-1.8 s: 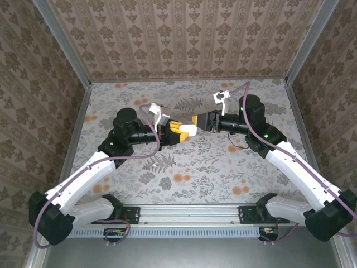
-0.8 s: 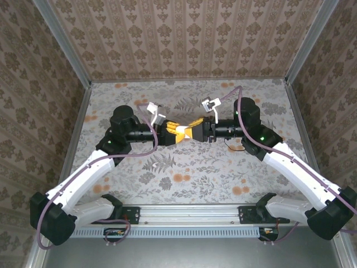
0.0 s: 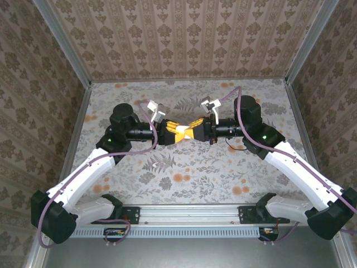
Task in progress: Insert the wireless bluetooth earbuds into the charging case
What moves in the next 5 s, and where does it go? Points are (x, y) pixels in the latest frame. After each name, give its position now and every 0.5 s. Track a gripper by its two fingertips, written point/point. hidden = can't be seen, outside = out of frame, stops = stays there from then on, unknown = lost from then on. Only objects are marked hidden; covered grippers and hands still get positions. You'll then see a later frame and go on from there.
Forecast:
white charging case: (184, 132) (184, 131) (184, 131) (185, 130) (184, 129) (172, 127) (156, 132) (143, 142) (139, 147) stops
robot's left gripper: (184, 132)/(184, 135) (183, 128)/(183, 135) (183, 128)/(183, 134) (183, 132)/(183, 132) (183, 133)/(183, 134) (171, 128)/(172, 130) (152, 133)/(153, 135) (139, 147)/(141, 149) (137, 150)/(138, 152) stops
robot's right gripper: (186, 131)/(187, 129) (186, 131)/(187, 129) (186, 130)/(187, 128) (187, 129)/(188, 127) (191, 121)/(197, 118) (193, 118)/(201, 117) (179, 129)/(187, 129) (155, 158)/(161, 155) (153, 165)/(159, 161) (151, 166)/(156, 162) (164, 163)/(168, 161)

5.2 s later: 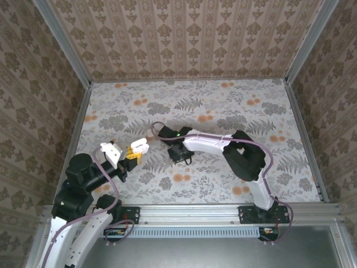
white charging case: (140, 147) (144, 144) (146, 144) (146, 145) (147, 144) (147, 143) (148, 144) stops
white earbud: hidden (177, 131) hidden hidden hidden (195, 135) (198, 142) hidden (199, 150) hidden hidden
robot's left gripper: (138, 150)/(139, 152) (142, 148)/(144, 149) (144, 148)/(145, 150) (144, 149)/(146, 151) (145, 148)/(147, 149) (146, 146)/(147, 148) (147, 148)/(148, 149) stops
robot's right gripper: (178, 158)/(183, 157) (182, 144)/(190, 143) (168, 132)/(174, 130) (174, 131)/(179, 130) (187, 140)/(193, 139) (186, 120)/(192, 120) (190, 136)/(196, 135) (194, 156)/(201, 157) (198, 143)/(205, 143) (193, 147)/(199, 145) (195, 150)/(202, 147)

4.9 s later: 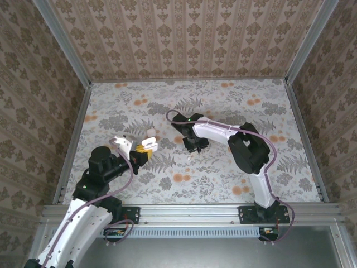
white charging case: (150, 145) (150, 145) (150, 144) (156, 144) (170, 147) (172, 146) (174, 146) (176, 146) (178, 148) stops
robot's left gripper: (148, 149)/(150, 150) (149, 148)/(150, 149) (149, 148)/(150, 149) (154, 147)/(155, 149) (169, 150)/(169, 152) (172, 149)/(173, 151) (173, 148)/(173, 149) (174, 148)/(174, 150) (176, 151)/(176, 153) stops
robot's right gripper: (195, 149)/(201, 147) (197, 150)/(202, 148) (201, 150)/(203, 149) (198, 143)/(200, 142) (192, 130)/(194, 128) (181, 139)/(182, 137) (180, 141)/(181, 139) (180, 145)/(181, 143) (177, 149)/(178, 146) (179, 151)/(179, 148) (181, 150)/(182, 148)

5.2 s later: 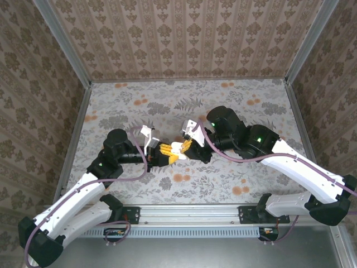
white charging case: (180, 151) (181, 152) (181, 150) (181, 149) (182, 149) (182, 150) (182, 149) (181, 146) (175, 144) (165, 143) (163, 146)
white earbud: (181, 148) (184, 151) (184, 149) (185, 146) (184, 148) (184, 150) (185, 150) (185, 148) (180, 145) (170, 144) (168, 147)
robot's left gripper: (177, 153)/(177, 155) (179, 154)/(179, 156) (179, 152)/(179, 154) (179, 152)/(179, 154) (179, 152)/(179, 154) (180, 153)/(180, 155) (179, 152)/(180, 154) (179, 149)/(179, 151) (175, 146)/(176, 148) (162, 147)/(163, 149) (160, 150)/(161, 152)
robot's right gripper: (182, 151)/(183, 149) (184, 154)/(185, 152) (188, 151)/(189, 149) (185, 148)/(186, 146) (185, 150)/(185, 147) (184, 153)/(185, 148) (183, 155)/(185, 148) (182, 149)/(187, 138) (188, 135)/(195, 128) (190, 144)/(197, 142) (183, 154)/(187, 153)

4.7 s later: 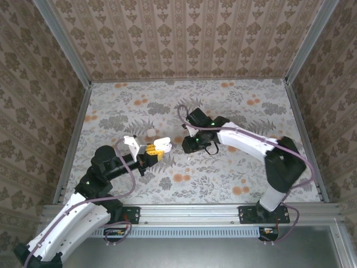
white earbud: (189, 158) (189, 158) (189, 158) (189, 158) hidden hidden hidden hidden hidden (175, 133) (167, 136)
robot's left gripper: (161, 149)/(162, 151) (160, 150)/(161, 152) (161, 151)/(162, 153) (162, 150)/(163, 152) (161, 151)/(162, 152) (160, 150)/(161, 152) (159, 151)/(160, 152) (159, 150)/(160, 152) (159, 149)/(161, 150) (165, 145)/(166, 146) (169, 146)/(170, 147)
robot's right gripper: (186, 149)/(191, 148) (183, 154)/(185, 153) (192, 156)/(193, 155) (197, 163)/(199, 163) (185, 159)/(192, 154) (185, 161)/(192, 155) (187, 163)/(192, 157) (189, 161)/(191, 158) (190, 146)/(192, 144) (184, 127)/(187, 125) (164, 136)/(166, 134)

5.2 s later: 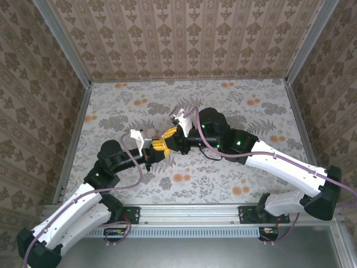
robot's right gripper: (162, 139)/(164, 136) (161, 141)/(163, 138) (160, 142)/(162, 139) (161, 144)/(163, 139) (160, 145)/(163, 137) (162, 135)/(169, 125) (171, 137)/(174, 133) (165, 141)/(168, 138) (165, 142)/(168, 139) (166, 141)/(169, 137) (167, 141)/(170, 137)

